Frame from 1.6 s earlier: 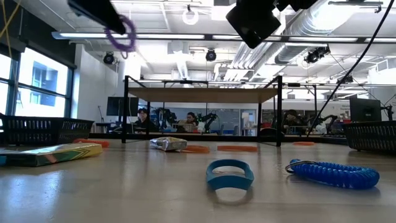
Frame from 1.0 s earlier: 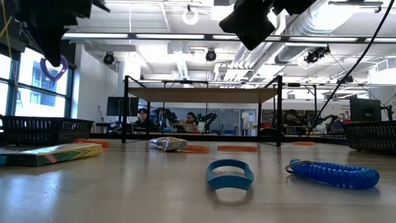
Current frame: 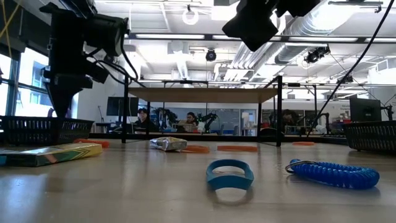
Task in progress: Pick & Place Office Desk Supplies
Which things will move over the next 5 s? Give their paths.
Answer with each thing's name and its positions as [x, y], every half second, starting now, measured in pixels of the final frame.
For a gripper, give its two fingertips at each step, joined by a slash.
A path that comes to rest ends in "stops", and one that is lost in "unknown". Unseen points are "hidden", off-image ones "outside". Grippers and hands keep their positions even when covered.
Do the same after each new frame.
robot's left gripper: [60, 116]/[60, 116] [54, 116]/[54, 116] [51, 114]/[56, 117] [55, 94]/[61, 96] [73, 82]/[77, 76] [72, 87]/[74, 83] [65, 100]/[73, 94] [60, 107]/[76, 92] [61, 132]/[78, 120] [57, 160]/[76, 155] [61, 160]/[79, 156]
robot's right gripper: outside/[226, 31] outside/[228, 33] outside/[227, 33] [250, 9]/[227, 42] [247, 3]/[225, 38] [248, 3]/[225, 38] [251, 9]/[228, 43] [249, 5]/[226, 40] [253, 9]/[226, 40] [249, 1]/[221, 31] outside/[220, 30]

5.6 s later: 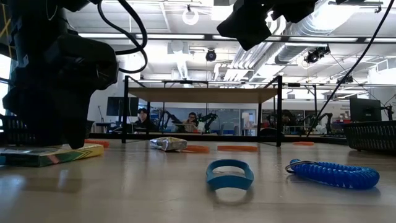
yellow and green box: [52, 155] [58, 154] [55, 153] [51, 152] [41, 144] hidden hidden hidden hidden hidden hidden
robot's left gripper: [63, 157]/[83, 152] [72, 153]/[93, 143] [59, 166]/[76, 162] [47, 165]/[57, 167] [53, 144]/[58, 143] outside outside outside outside outside outside

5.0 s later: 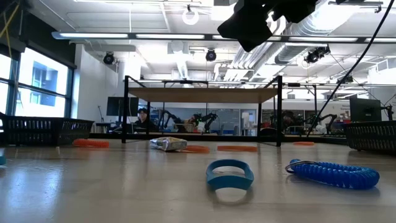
teal wristband: [1, 160] [1, 160] [1, 160] [1, 160] [1, 160] [1, 160] [1, 160] [2, 156] [3, 145] [80, 60] [166, 46]
robot's left gripper: outside [36, 46]/[24, 40] [43, 70]/[10, 70] [29, 117]/outside [24, 137]/outside [23, 147]/outside [29, 158]/outside [18, 169]/outside [3, 166]/[3, 166] [100, 58]/[100, 58] [167, 35]/[167, 35]
robot's right gripper: outside/[221, 32] outside/[221, 30] outside/[223, 28] outside/[223, 28] outside/[223, 28] outside/[222, 28] outside/[222, 28] outside/[222, 28] outside/[218, 27] outside/[213, 28] [201, 17]/[198, 34]

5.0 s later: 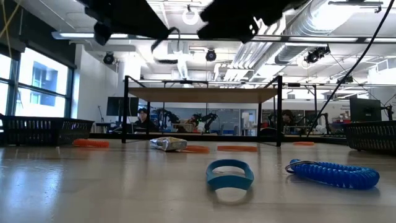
teal wristband: [166, 46] [169, 44] [170, 48] [177, 55] [211, 71] [245, 87] [315, 90] [380, 101] [391, 126] [391, 127] hidden
robot's left gripper: [167, 35]/[167, 35] [170, 38]/[170, 38] [170, 38]/[170, 38] [169, 39]/[169, 39] [167, 43]/[171, 37] [166, 45]/[171, 35] [165, 46]/[168, 35] [163, 47]/[165, 34] [162, 48]/[164, 35] [159, 49]/[160, 35] [158, 49]/[158, 35]
robot's right gripper: [201, 17]/[198, 34] [171, 47]/[177, 59] [166, 44]/[171, 54] [167, 52]/[167, 52] [172, 63]/[172, 63] [218, 93]/[218, 93] [311, 77]/[312, 77] [384, 98]/[384, 98] [384, 111]/[385, 111] [385, 114]/[385, 113] [377, 114]/[386, 109]

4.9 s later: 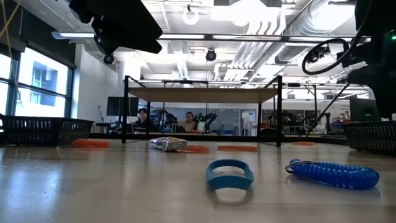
orange coil keychain: hidden hidden hidden hidden hidden hidden hidden hidden hidden [323, 24] [275, 35]
robot's left gripper: [158, 49]/[159, 35] [157, 50]/[158, 37] [157, 51]/[157, 37] [155, 50]/[155, 36] [146, 45]/[143, 29] [148, 46]/[145, 30] [148, 46]/[145, 31] [148, 46]/[145, 31] [148, 46]/[145, 31] [173, 8]/outside [214, 3]/outside
robot's right gripper: [381, 115]/[389, 110] [386, 97]/[395, 91] outside outside outside outside outside outside outside [279, 23]/[278, 23] [241, 68]/[241, 69]

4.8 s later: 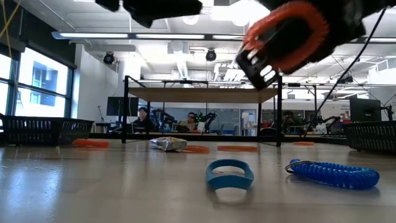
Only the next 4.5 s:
orange coil keychain: [286, 36] [259, 34] [236, 37] [237, 32] [239, 33] [240, 37] [240, 39] [236, 40] [227, 39] [201, 48]
robot's left gripper: [199, 6]/outside [222, 8]/outside [226, 24]/[225, 13] [223, 35]/[222, 26] [225, 32]/[225, 23] [224, 35]/[223, 28] [224, 34]/[224, 29] [225, 35]/[225, 35] [218, 27]/[218, 27] [193, 44]/[193, 44]
robot's right gripper: [259, 58]/[258, 58] [232, 53]/[232, 53] [217, 51]/[217, 51] [216, 46]/[216, 46] [218, 47]/[217, 48] [220, 53]/[220, 54] [219, 52]/[219, 52] [217, 56]/[215, 59] [216, 60]/[204, 86] [199, 64]/[197, 85]

